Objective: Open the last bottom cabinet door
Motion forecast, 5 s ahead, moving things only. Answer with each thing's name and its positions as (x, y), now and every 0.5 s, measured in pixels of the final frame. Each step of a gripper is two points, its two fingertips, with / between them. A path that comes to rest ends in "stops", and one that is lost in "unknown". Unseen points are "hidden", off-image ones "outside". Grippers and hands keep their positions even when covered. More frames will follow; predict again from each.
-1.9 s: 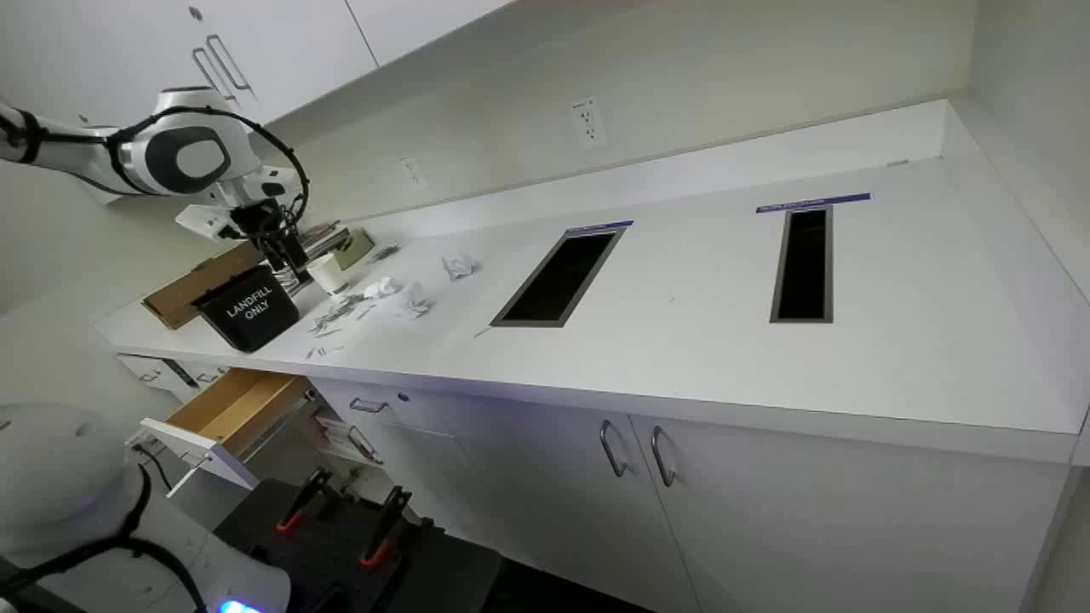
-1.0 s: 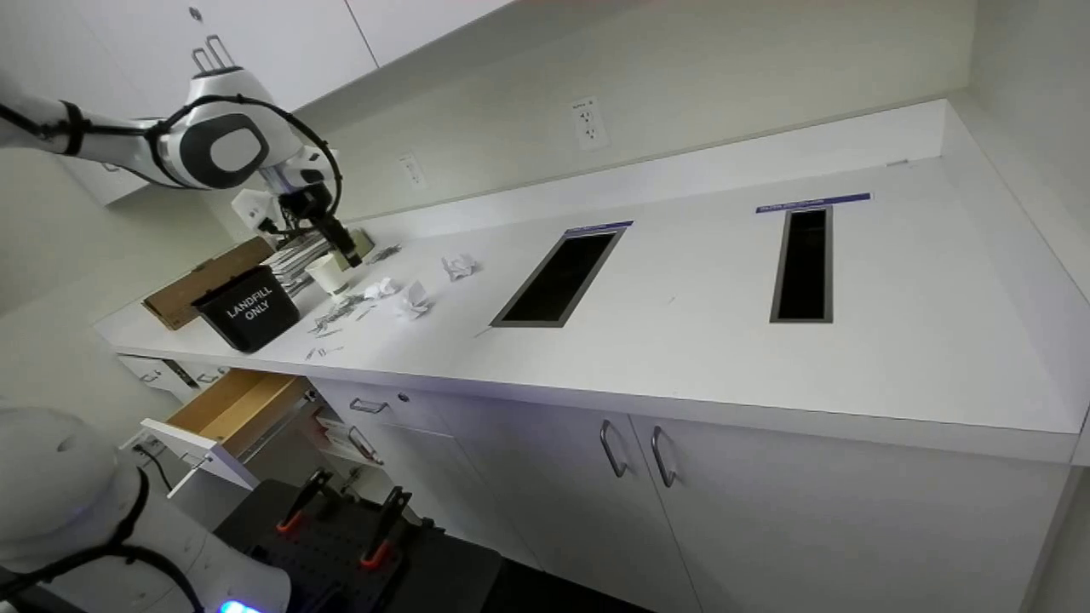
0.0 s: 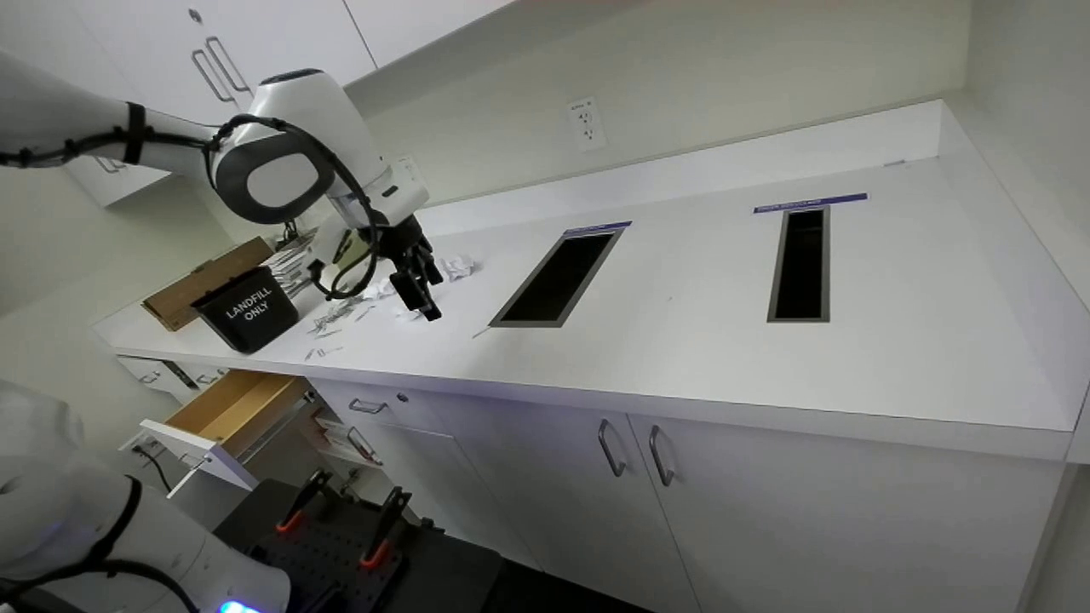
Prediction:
gripper: (437, 315)/(438, 282) (462, 338)/(474, 298) (507, 462)/(548, 399) (528, 545)/(584, 487) (542, 535)/(604, 487) (556, 526)/(629, 499) (564, 525)/(640, 511) (562, 524)/(636, 513) (589, 509)/(659, 508) (590, 483)/(657, 483) (595, 479)/(661, 481)

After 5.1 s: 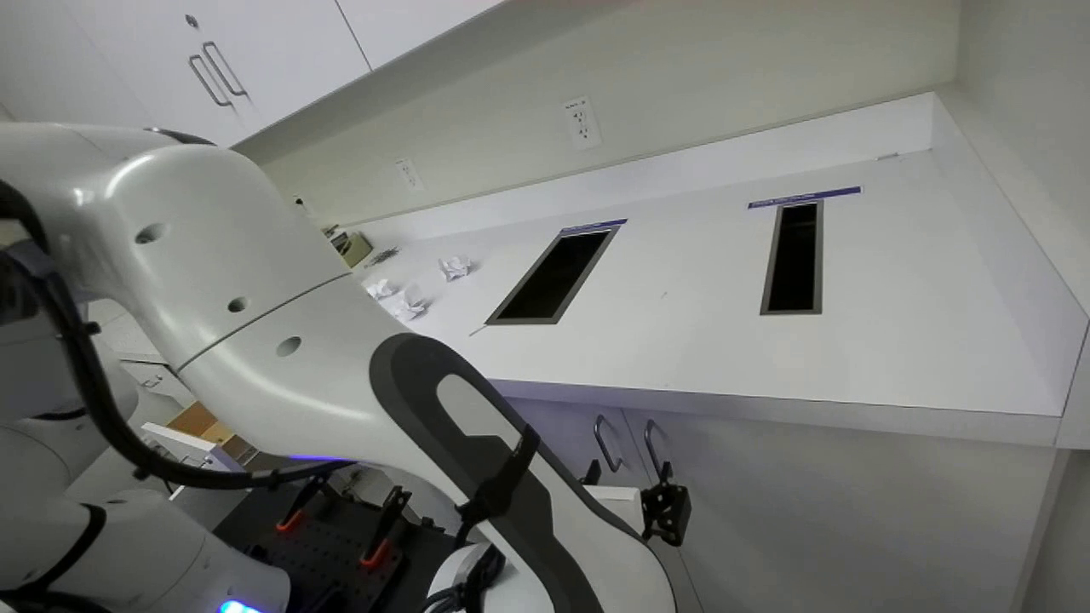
white cabinet door with metal handle: (846, 523) (846, 523) (846, 523) (846, 523) (846, 523) (846, 532) (857, 549) (894, 564) (941, 570) (958, 568) (977, 565)
gripper: (599, 471)/(664, 473) (623, 456)/(684, 457) (640, 454)/(700, 455) (654, 455)/(693, 457) (658, 455)/(664, 455) (653, 487)/(660, 487) (653, 541)/(660, 540) outside outside outside outside

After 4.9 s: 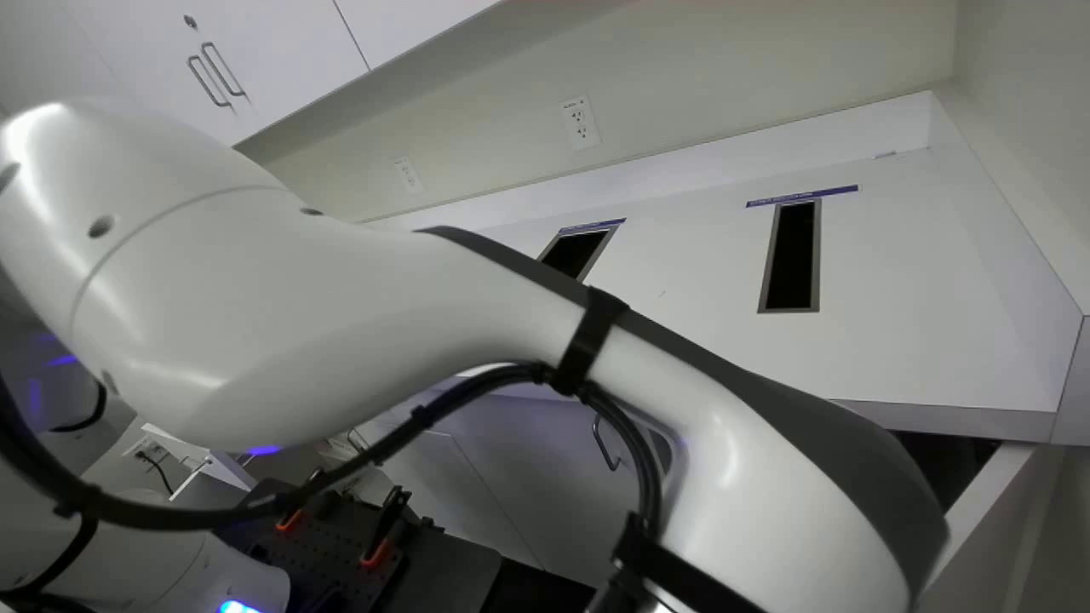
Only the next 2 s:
gripper: outside outside outside/(843, 584) outside/(763, 504) (615, 559)/(653, 425)

